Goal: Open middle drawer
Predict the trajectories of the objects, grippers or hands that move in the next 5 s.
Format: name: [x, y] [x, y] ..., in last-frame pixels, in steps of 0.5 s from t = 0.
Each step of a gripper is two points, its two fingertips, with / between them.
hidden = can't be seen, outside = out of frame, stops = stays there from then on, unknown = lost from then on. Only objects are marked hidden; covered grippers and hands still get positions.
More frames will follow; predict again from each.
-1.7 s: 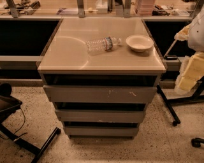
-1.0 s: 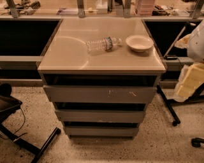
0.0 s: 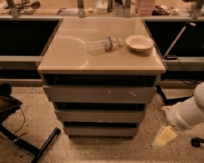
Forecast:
gripper with yellow padded fingers: [162, 109]/[155, 146] [161, 116]/[152, 150] [152, 116]/[146, 148] [143, 114]/[142, 146] [143, 113]/[142, 146] [135, 109]/[133, 144] [130, 107]/[127, 141] [126, 105]/[122, 138] [121, 104]/[117, 134] [115, 104]/[111, 135] [116, 104]/[110, 131]

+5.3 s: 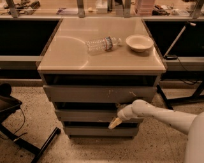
gripper with yellow padded fingers: [116, 103]/[110, 128] [114, 105]/[109, 124] [112, 107]/[109, 120] [111, 110]/[109, 118] [112, 113]/[110, 119] [113, 116]/[111, 120] [113, 118]/[113, 120] [116, 136]/[115, 137] [118, 142]/[118, 144] [120, 137]/[115, 149] [122, 127]/[113, 152]

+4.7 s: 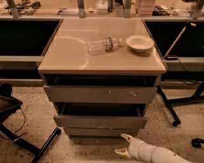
gripper with yellow padded fingers: [121, 135]/[115, 151] [122, 124]/[112, 153] [120, 118]/[109, 151] [115, 114]/[106, 147] [113, 107]/[105, 138] [114, 107]/[106, 137] [113, 106]/[106, 136] [112, 106]/[105, 133] [110, 111]/[105, 130] [108, 115]/[105, 128] [108, 117]/[105, 128]

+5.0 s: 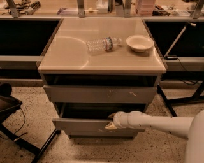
gray wooden drawer: [100, 118] [100, 120] [100, 121] [100, 122] [100, 123] [100, 125] [100, 126] [100, 127] [100, 128] [100, 129] [100, 130]
gripper with yellow padded fingers: [108, 117]/[105, 128] [108, 119]/[105, 130] [108, 122]/[105, 133] [107, 125]/[105, 136] [107, 127]/[105, 138] [107, 130]/[105, 142] [108, 133]/[105, 145] [109, 136]/[105, 147] [110, 137]/[106, 149] [110, 139]/[105, 150] [110, 140]/[105, 152]

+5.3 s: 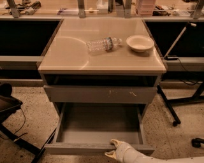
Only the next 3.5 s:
gripper with yellow padded fingers: [110, 142]/[105, 153] [110, 144]/[105, 156] [110, 145]/[105, 157] [110, 147]/[104, 159] [110, 148]/[105, 160] [111, 146]/[105, 159] [114, 141]/[106, 157] [118, 135]/[104, 162]

